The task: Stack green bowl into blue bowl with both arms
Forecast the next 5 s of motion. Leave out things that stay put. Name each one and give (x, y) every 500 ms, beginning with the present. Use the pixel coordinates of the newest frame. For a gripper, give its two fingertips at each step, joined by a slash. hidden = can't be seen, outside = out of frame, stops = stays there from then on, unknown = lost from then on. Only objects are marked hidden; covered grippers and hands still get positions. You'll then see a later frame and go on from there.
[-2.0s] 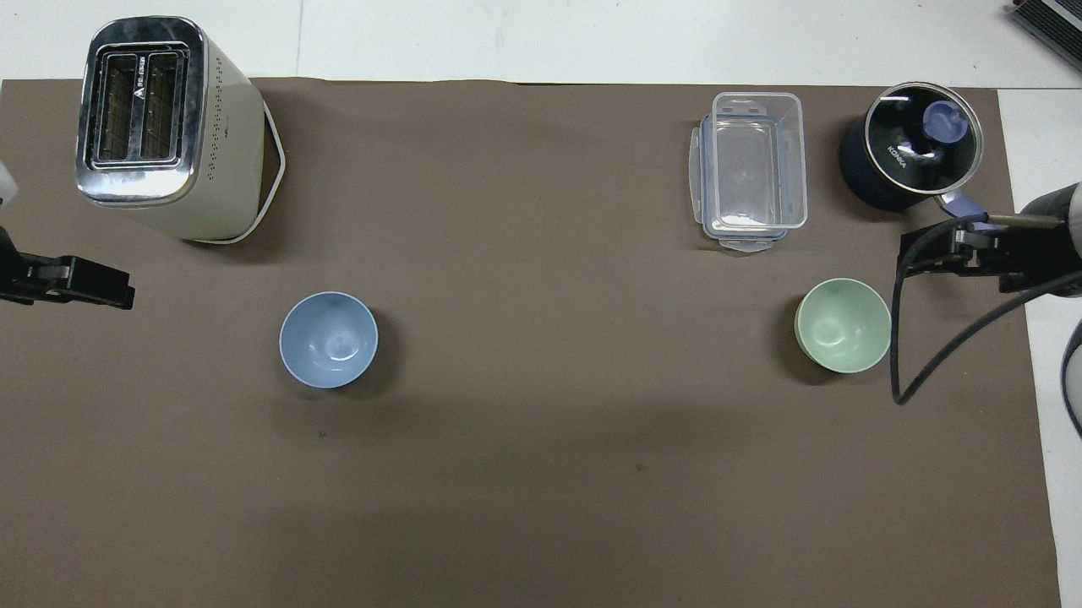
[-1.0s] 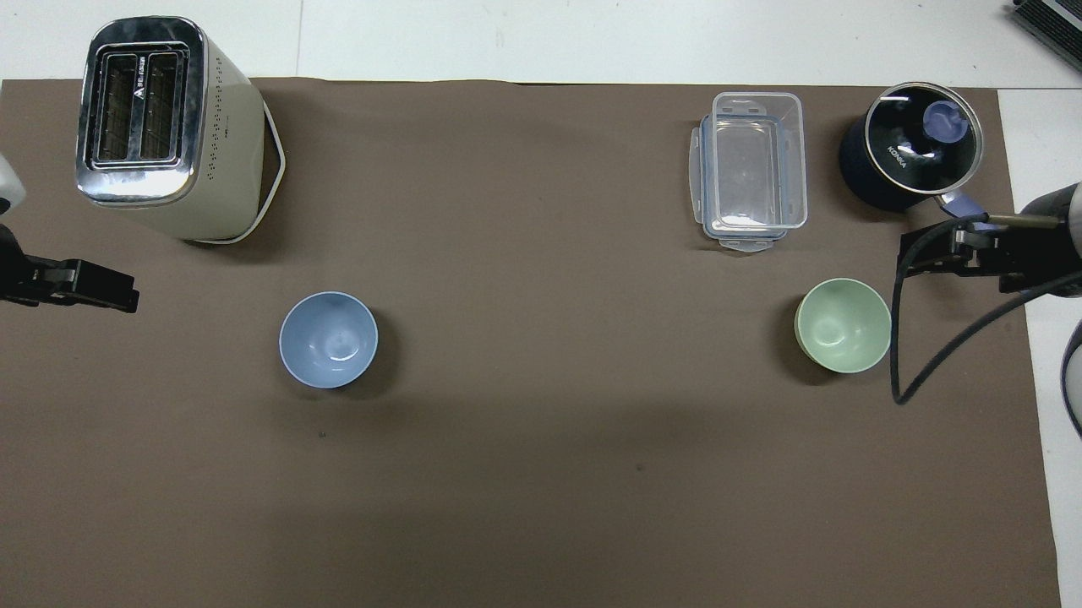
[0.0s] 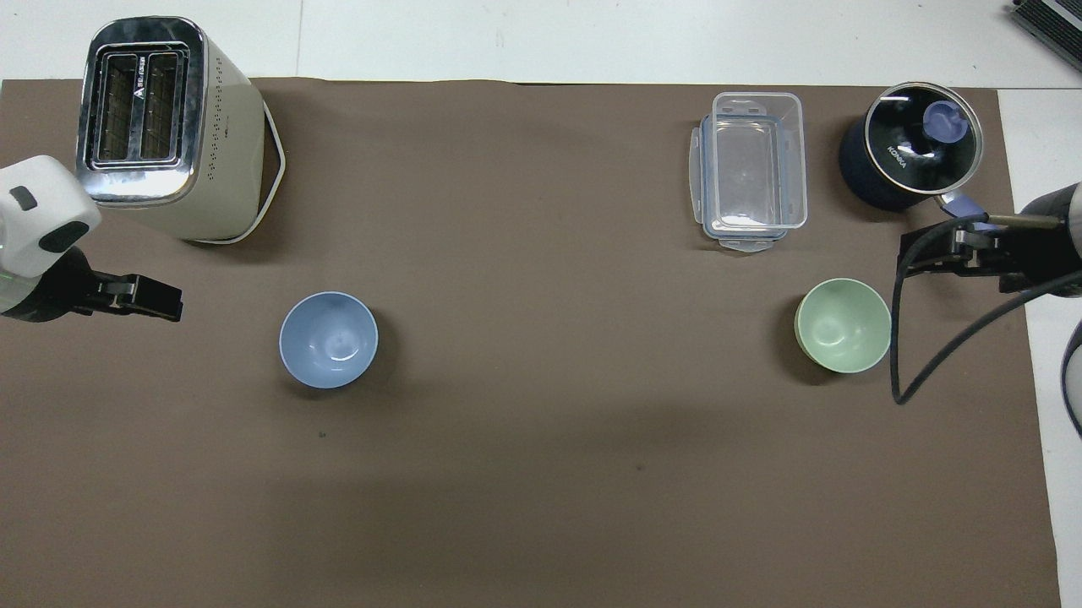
blue bowl: (328, 339) (328, 339) (328, 339) (328, 339) (330, 339) (345, 338) (340, 326) (387, 329) (466, 356) (507, 376) (513, 383)
robot's left gripper: (168, 306)/(84, 302) (217, 313)/(140, 307) (280, 316)/(212, 315) (313, 331)/(252, 331) (326, 341)/(285, 341) (305, 334)/(300, 334) (286, 317)/(283, 317) (347, 327)/(343, 327) (423, 344)/(419, 345) (472, 373)/(469, 373) (483, 365)/(453, 364)

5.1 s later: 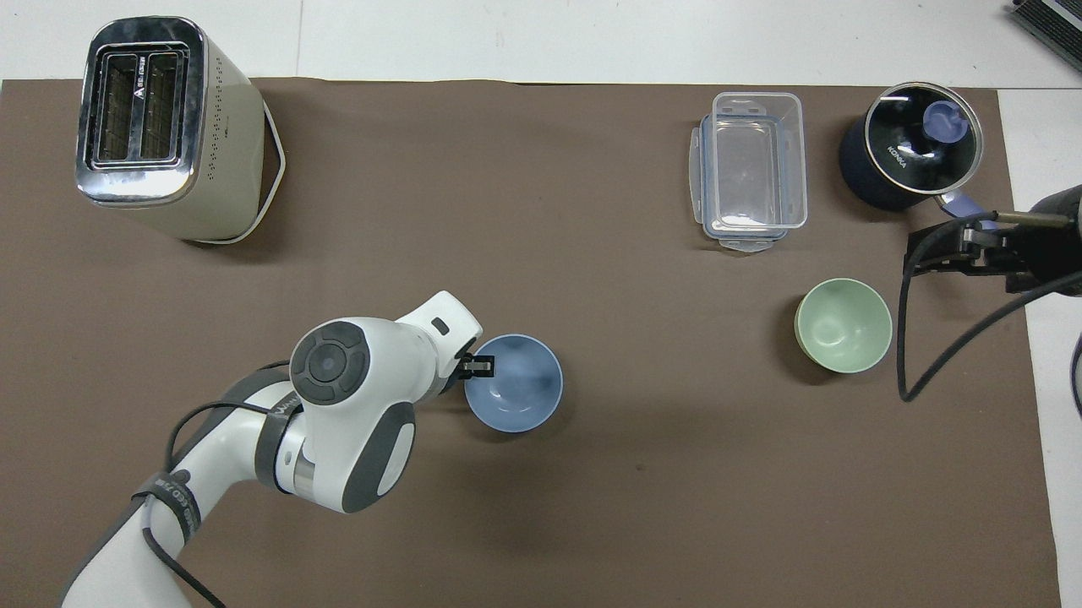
green bowl: (844, 326) (844, 326) (844, 326) (844, 326) (844, 326) (840, 323) (821, 315) (767, 325) (675, 343) (589, 357) (532, 370)
robot's left gripper: (481, 359)/(445, 359) (411, 298)/(352, 306) (278, 278)/(215, 283) (177, 278)/(100, 276) (127, 288)/(39, 283) (132, 295)/(46, 291) stops
robot's right gripper: (1009, 280)/(912, 266) (1021, 278)/(924, 262) (1022, 255)/(936, 243) (933, 293)/(869, 288) (907, 317)/(848, 315) (883, 316)/(860, 316) (870, 307)/(868, 307) (819, 320)/(816, 320) (721, 334)/(718, 334) (642, 351)/(639, 352) (583, 366)/(580, 366)

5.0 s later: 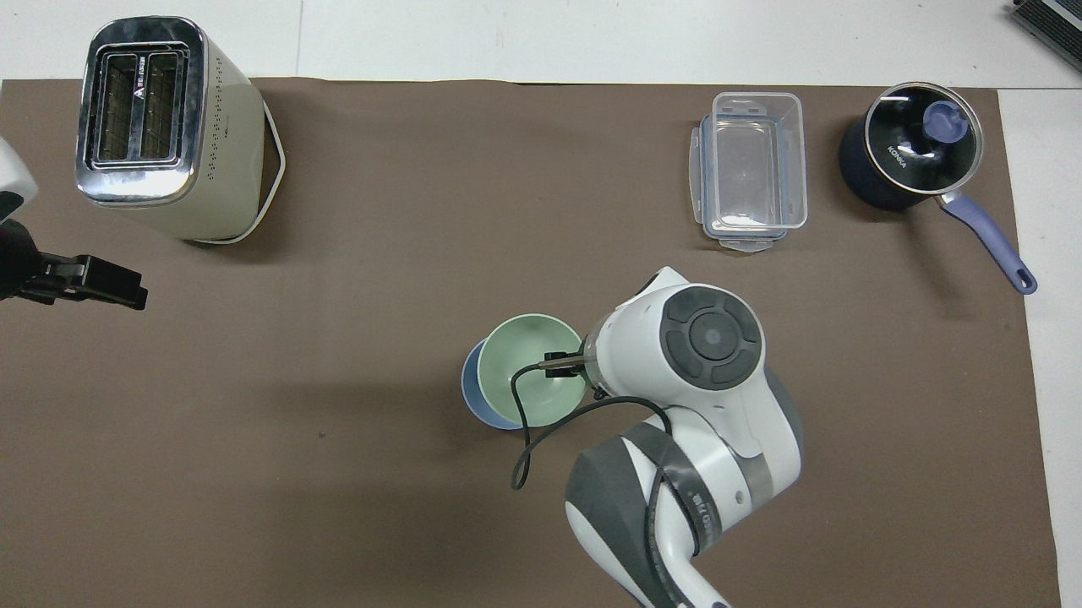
green bowl: (533, 370) (512, 372) (511, 376) stops
robot's right gripper: (585, 365)/(582, 365) (562, 367)/(560, 368) (561, 372)/(557, 372) (586, 359)/(533, 362) (683, 325)/(614, 317) (859, 270)/(786, 253) (968, 253)/(888, 231) (1031, 253)/(941, 233) (1033, 254)/(944, 234) stops

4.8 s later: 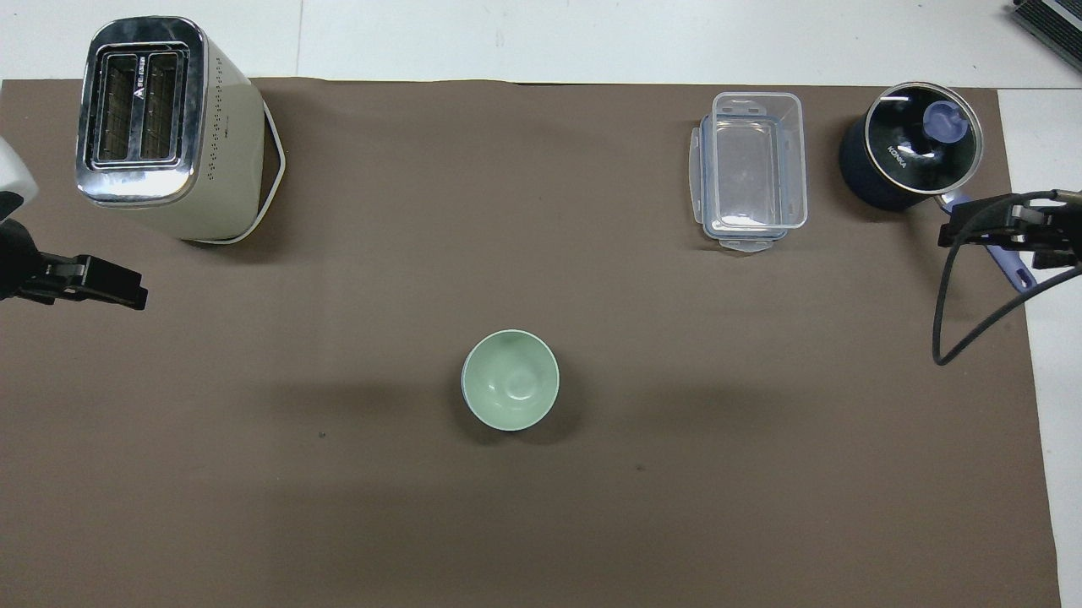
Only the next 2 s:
robot's right gripper: (1039, 258)/(950, 237) (1040, 259)/(950, 238) (1024, 266)/(933, 247) (992, 266)/(900, 247) (992, 285)/(898, 268)

